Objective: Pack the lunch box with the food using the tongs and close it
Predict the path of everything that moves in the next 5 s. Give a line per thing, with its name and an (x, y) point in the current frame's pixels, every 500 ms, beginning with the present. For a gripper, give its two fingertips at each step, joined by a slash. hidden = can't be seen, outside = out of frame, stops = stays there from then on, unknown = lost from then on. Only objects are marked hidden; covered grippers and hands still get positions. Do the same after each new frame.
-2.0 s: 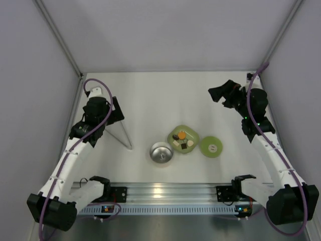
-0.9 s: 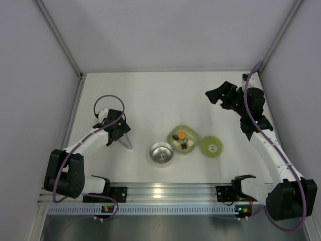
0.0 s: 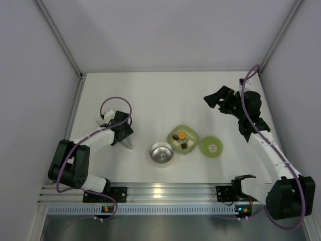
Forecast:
metal tongs: (115, 128) (115, 128) (115, 128) (120, 127) (125, 123) (129, 114) (138, 109) (159, 117) (168, 130) (168, 136) (169, 137)
robot's left gripper: (116, 140)/(128, 133) (116, 141)/(127, 133) (116, 141)/(126, 134) (119, 139)/(128, 134) (123, 133)/(133, 130) (124, 125)/(133, 123) (132, 116)/(139, 115) (154, 122)/(161, 125) (159, 133)/(165, 136) (159, 139)/(165, 143) (159, 140)/(165, 143)
robot's right gripper: (205, 97)/(217, 102) (204, 100)/(216, 105) (203, 101)/(214, 105) (201, 104)/(211, 108) (201, 104)/(211, 108) (201, 102)/(211, 107) (200, 103)/(210, 108) (200, 102)/(210, 107) (200, 103)/(211, 108) stops

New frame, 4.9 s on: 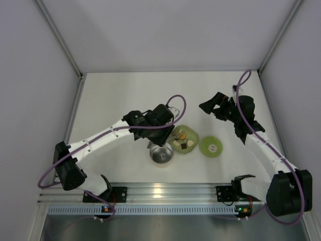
metal tongs: (169, 138) (171, 136) (175, 134) (178, 130) (176, 125) (176, 124) (176, 125) (176, 125) (175, 122) (172, 118) (160, 132)
green square plate: (183, 139) (183, 139) (184, 138) (186, 132) (184, 126) stops
round orange food piece: (182, 135) (182, 135) (183, 134) (185, 129) (183, 123) (183, 123) (183, 121) (183, 121) (182, 117) (181, 112) (172, 127)
dark brown oval food piece: (176, 137) (176, 138) hidden hidden hidden hidden hidden hidden (177, 123) stops
black square food piece: (184, 146) (184, 146) (184, 144) (185, 139) (185, 132) stops
round cream food piece: (190, 143) (190, 143) (191, 142) (192, 137) (191, 129) stops
rectangular cream food piece: (176, 143) (176, 143) (177, 141) (178, 136) (177, 129) stops
robot's left gripper: (159, 140)/(165, 143) (163, 137)/(169, 141) (168, 135)/(173, 139) (171, 130)/(177, 134) (169, 124)/(175, 127) (169, 124)/(175, 128) (167, 126)/(174, 130) (168, 128)/(173, 131) (168, 124)/(173, 126) (165, 121)/(170, 124) (146, 139)/(151, 142)

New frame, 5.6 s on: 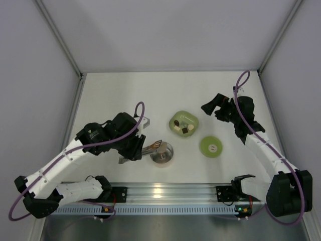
metal tongs: (144, 152) (145, 152) (153, 141) (167, 125) (170, 125) (172, 125) (172, 125) (172, 125) (172, 126) (171, 124) (165, 123)
dark brown oval food piece: (177, 123) (177, 123) (177, 123) (177, 123) (177, 123) (177, 123) (177, 122) (177, 122) (177, 122) (177, 119) (174, 116)
robot's left gripper: (135, 154)/(141, 157) (136, 154)/(142, 158) (141, 146)/(148, 150) (158, 127)/(165, 130) (162, 126)/(169, 130) (163, 128)/(170, 130) (165, 128)/(170, 130) (165, 128)/(170, 130) (165, 129)/(170, 131) (165, 129)/(170, 130) (160, 123)/(165, 125)

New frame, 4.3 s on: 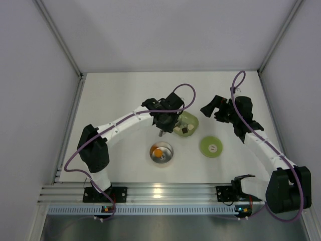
metal tongs: (172, 126) (169, 120) (155, 131) (147, 147) (147, 152) (161, 133) (171, 127) (175, 128) stops
dark brown oval food piece: (177, 122) (177, 114) (167, 123) (161, 140) (164, 151) stops
robot's left gripper: (165, 129)/(170, 131) (164, 123)/(168, 125) (148, 134)/(153, 136) (139, 151)/(144, 153) (137, 155)/(144, 159) (150, 135)/(158, 138) (163, 129)/(170, 132) (167, 130)/(173, 134) stops

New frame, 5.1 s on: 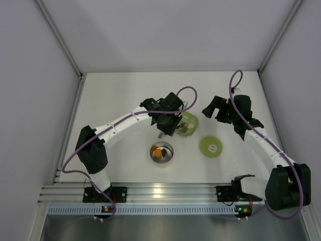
metal tongs: (174, 130) (173, 126) (162, 127) (149, 145) (147, 151) (154, 137) (171, 125) (180, 124) (181, 126) (181, 127) (178, 126)
black square food piece: (182, 126) (183, 122) (175, 121) (164, 139) (166, 149) (167, 151) stops
robot's left gripper: (167, 132)/(172, 135) (167, 129)/(171, 131) (155, 129)/(159, 132) (138, 150)/(143, 153) (138, 153)/(144, 157) (142, 144)/(149, 148) (165, 125)/(172, 128) (172, 125)/(179, 128) (174, 128)/(181, 131) (174, 130)/(179, 132) (172, 127)/(176, 129)

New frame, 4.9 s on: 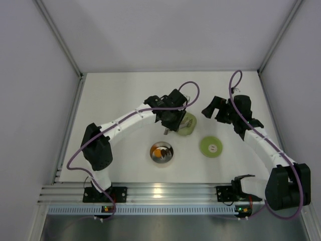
metal tongs: (180, 126) (167, 124) (150, 138) (145, 150) (145, 153) (152, 138) (166, 127) (169, 127) stops
round cream food piece: (189, 123) (179, 117) (165, 131) (161, 145) (161, 157) stops
robot's left gripper: (172, 128)/(177, 130) (162, 123)/(168, 126) (141, 144)/(146, 147) (136, 155)/(141, 157) (135, 155)/(142, 159) (143, 141)/(150, 144) (157, 130)/(164, 133) (161, 128)/(167, 132) (161, 129)/(168, 133) stops

